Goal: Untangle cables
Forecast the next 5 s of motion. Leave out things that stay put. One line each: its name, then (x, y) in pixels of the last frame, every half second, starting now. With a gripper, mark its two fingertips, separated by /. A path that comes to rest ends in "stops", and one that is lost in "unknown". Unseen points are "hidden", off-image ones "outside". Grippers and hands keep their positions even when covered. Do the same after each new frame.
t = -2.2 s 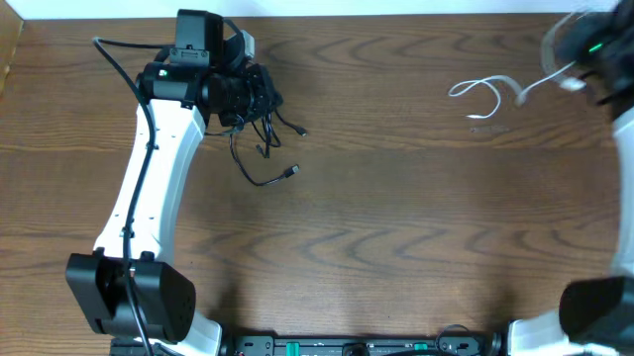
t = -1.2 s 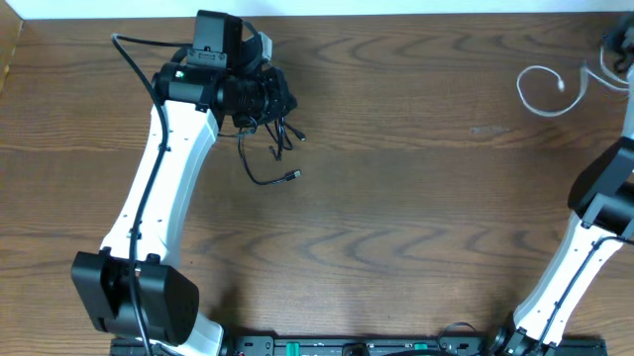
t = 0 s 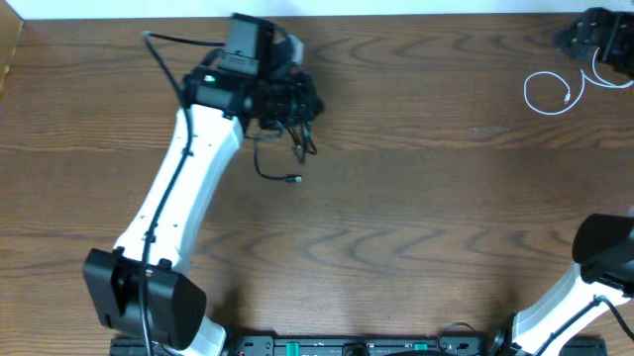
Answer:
long black cable: (302, 134) (319, 121) (351, 196) (352, 198) (352, 200) (352, 201) (352, 202) (355, 197) (358, 136) (353, 82) (344, 59)
short black cable: (279, 153) (297, 150) (332, 196) (334, 200) (334, 200) (335, 201) (336, 202) (340, 198) (335, 160) (327, 137) (323, 139)
robot's left gripper: (321, 108)/(324, 107) (329, 99)/(345, 88) (311, 152)/(341, 151) (308, 151)/(338, 153) (330, 170)/(355, 181) (336, 173)/(355, 188) (344, 178)/(362, 194) (348, 181)/(349, 182) (350, 103)/(352, 104) (342, 62)/(344, 62) (318, 23)/(321, 23)
robot's right gripper: (549, 40)/(594, 53) (451, 70)/(488, 68) (436, 85)/(469, 84) (440, 85)/(474, 85) (443, 87)/(479, 86) (443, 87)/(479, 86) (444, 87)/(478, 87) (444, 87)/(478, 87) (440, 88)/(474, 88) (402, 92)/(432, 87) (393, 76)/(422, 76)

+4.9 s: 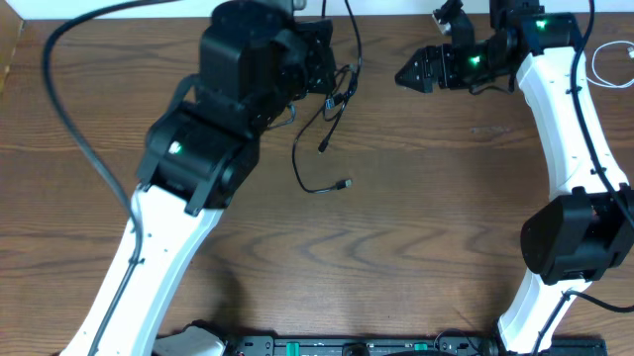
long black cable: (345, 59) (340, 59) (335, 54) (329, 51) (322, 51) (304, 51) (299, 53) (298, 66) (272, 71) (258, 92) (214, 135)
short black cable: (323, 138) (323, 140) (321, 138) (318, 134) (317, 130) (310, 126) (307, 128) (320, 129) (407, 140) (455, 138) (490, 138)
robot's left gripper: (322, 25)/(325, 25) (314, 19)/(317, 19) (310, 10)/(312, 9) (308, 5)/(310, 4) (302, 18)/(304, 17) (265, 7)/(266, 5) (267, 7)/(268, 5) (267, 17)/(268, 15) (198, 39)/(200, 38) (138, 54)/(140, 52) (52, 77)/(53, 76)
robot's right gripper: (397, 79)/(427, 78) (358, 90)/(372, 96) (333, 80)/(346, 91) (328, 86)/(345, 100) (351, 83)/(360, 86) (334, 92)/(335, 87) (302, 89)/(308, 82) (347, 100)/(347, 100) (458, 121)/(458, 121) (492, 127)/(492, 127) (534, 137)/(534, 137)

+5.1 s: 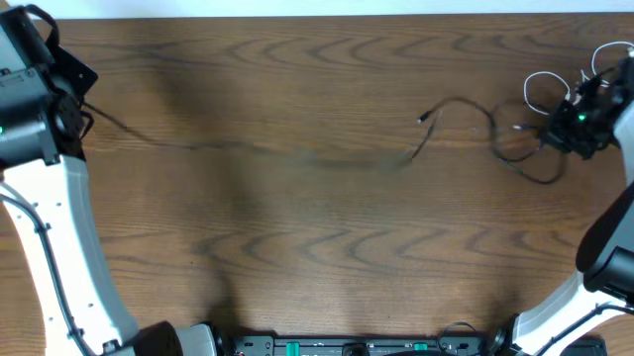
long black cable: (203, 144) (236, 165) (269, 186) (298, 205) (313, 214) (330, 202) (343, 184) (357, 166) (353, 160) (353, 160) (424, 105)
robot's left gripper: (52, 79)/(54, 77) (96, 68)/(98, 66) (195, 59)/(197, 59) (243, 64)/(245, 64) (267, 69)/(269, 68) (304, 63)/(306, 63) (325, 9)/(326, 8) outside outside outside (306, 43)/(308, 42)
robot's right gripper: (539, 135)/(539, 135) (541, 93)/(541, 93) outside outside outside (550, 46)/(567, 58) (374, 83)/(399, 68) (325, 121)/(342, 105) (351, 106)/(364, 93) (322, 139)/(321, 126) (356, 105)/(356, 105)

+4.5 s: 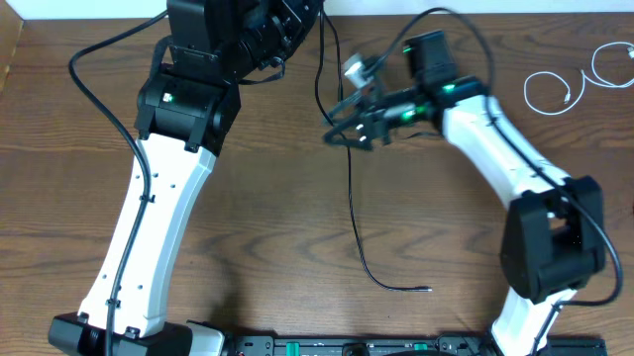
white cable: (582, 81) (582, 81) (582, 81) (595, 78) stops
long black cable: (353, 160) (424, 105) (495, 49) (580, 163) (592, 140) (592, 146) (592, 151) stops
robot's left gripper: outside (306, 43)/(308, 42) (251, 106)/(262, 97) (246, 106)/(258, 98) (246, 106)/(259, 98) (246, 106)/(259, 98) (245, 106)/(259, 98) (229, 115)/(275, 88) stops
robot's right gripper: (322, 139)/(321, 126) (356, 105)/(356, 105) (530, 34)/(530, 34) outside outside (603, 75)/outside (583, 58)/(626, 87) (473, 77)/(514, 81) (470, 126)/(517, 115) (508, 197)/(575, 196) (491, 172)/(551, 170)

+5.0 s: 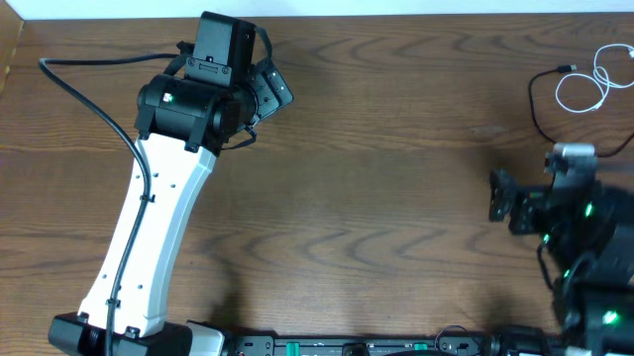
robot's left gripper: (229, 116)/(275, 88) (228, 116)/(275, 88) (228, 116)/(275, 88) (228, 116)/(275, 88) (222, 117)/(271, 92) (214, 112)/(268, 106) (191, 134)/(243, 135) (183, 163)/(237, 167) (191, 189)/(242, 195) (189, 196)/(241, 203) (187, 199)/(240, 204)
robot's right gripper: (491, 172)/(551, 170) (474, 198)/(535, 188) (475, 199)/(533, 196) stops

